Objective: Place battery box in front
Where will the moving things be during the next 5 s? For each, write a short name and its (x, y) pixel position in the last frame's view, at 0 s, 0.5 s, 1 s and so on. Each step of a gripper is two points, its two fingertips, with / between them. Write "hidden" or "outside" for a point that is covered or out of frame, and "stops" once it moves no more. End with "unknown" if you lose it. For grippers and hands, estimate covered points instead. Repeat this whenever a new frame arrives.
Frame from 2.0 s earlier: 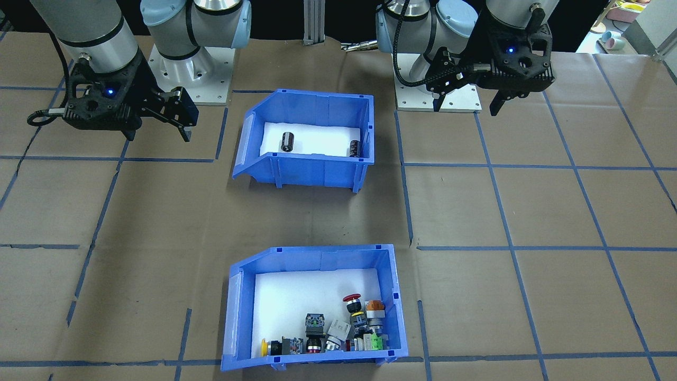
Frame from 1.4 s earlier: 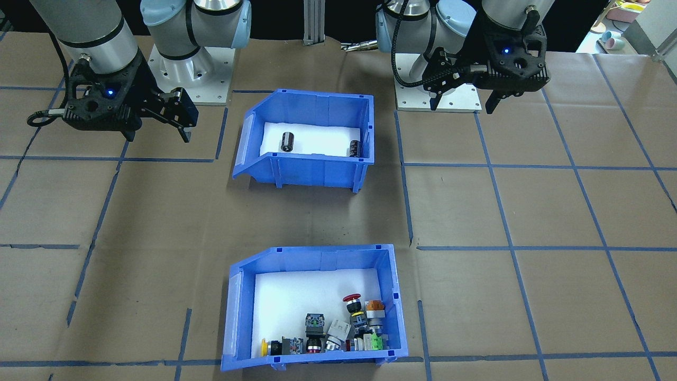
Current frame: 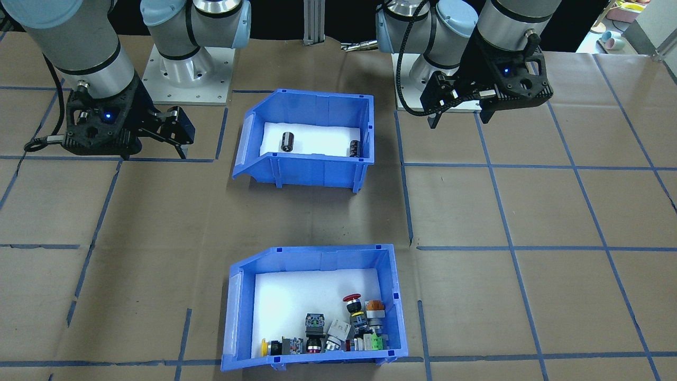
blue bin with black batteries: (306, 140) (306, 140) (306, 140) (306, 140) (306, 140) (306, 140) (306, 140) (307, 140) (310, 143) (314, 146) (324, 155)
blue bin with push buttons: (314, 306) (314, 306) (314, 306) (314, 306) (314, 306) (314, 306) (314, 306) (304, 307) (268, 311) (232, 314) (183, 318)
robot's left gripper: (482, 120)/(434, 124) (469, 104)/(434, 125) (432, 91)/(419, 123) (381, 73)/(374, 103) (355, 60)/(352, 88) (337, 65)/(336, 91) (330, 86)/(328, 112) (329, 99)/(328, 115) (325, 110)/(325, 110) (316, 115)/(316, 115) (328, 122)/(328, 122)
robot's right gripper: (183, 155)/(130, 156) (185, 173)/(133, 188) (215, 197)/(175, 233) (259, 199)/(244, 245) (300, 198)/(303, 242) (320, 214)/(326, 256) (324, 238)/(329, 272) (332, 252)/(333, 261) (332, 257)/(333, 260) (315, 261)/(315, 265) (228, 271)/(228, 275)

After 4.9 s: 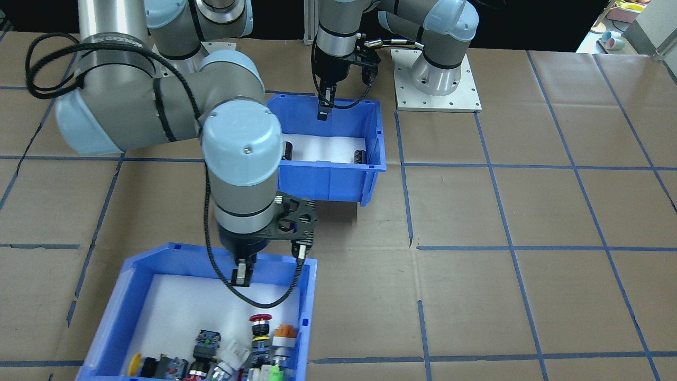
blue bin with black batteries: (316, 148) (357, 185) (342, 240) (323, 288) (315, 297) (307, 306) stops
blue bin with push buttons: (202, 317) (102, 320) (72, 295) (57, 267) (70, 247) (83, 228) (95, 208) (120, 189) (159, 171) (209, 160) (244, 156)
robot's left gripper: (323, 118)/(323, 118) (362, 149)/(362, 149) (367, 197)/(367, 197) (329, 248)/(329, 248) (314, 262)/(314, 268) (314, 248)/(314, 276) (320, 229)/(314, 261) (364, 184)/(341, 218) (439, 161)/(399, 181) (508, 123)/(459, 127) (511, 96)/(462, 94)
robot's right gripper: (247, 269)/(246, 273) (148, 271)/(147, 275) (93, 252)/(91, 256) (82, 213)/(81, 217) (97, 191)/(96, 195) (108, 177)/(107, 180) (118, 166)/(117, 169) (142, 146)/(141, 149) (187, 133)/(187, 136) (237, 124)/(236, 127) (277, 116)/(276, 119)

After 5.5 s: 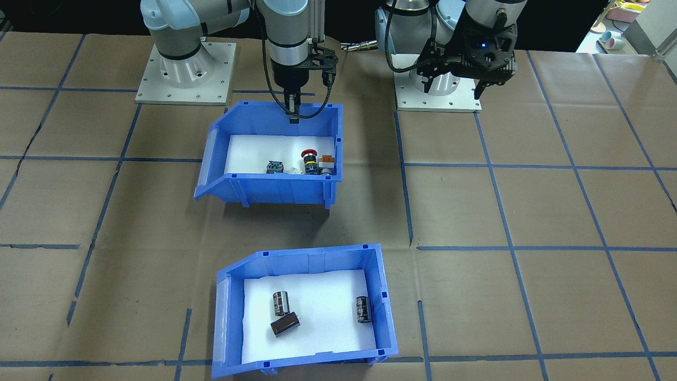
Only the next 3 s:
robot's left gripper: (476, 95)/(430, 89) (463, 88)/(417, 81) (467, 86)/(420, 79) (469, 85)/(421, 80) (467, 85)/(420, 81) (468, 89)/(420, 86) (467, 90)/(420, 87)
robot's right gripper: (295, 119)/(295, 122) (297, 106)/(299, 133) (297, 106)/(298, 133) (288, 95)/(285, 124) (241, 114)/(222, 145) (200, 134)/(154, 154) (184, 134)/(129, 137)

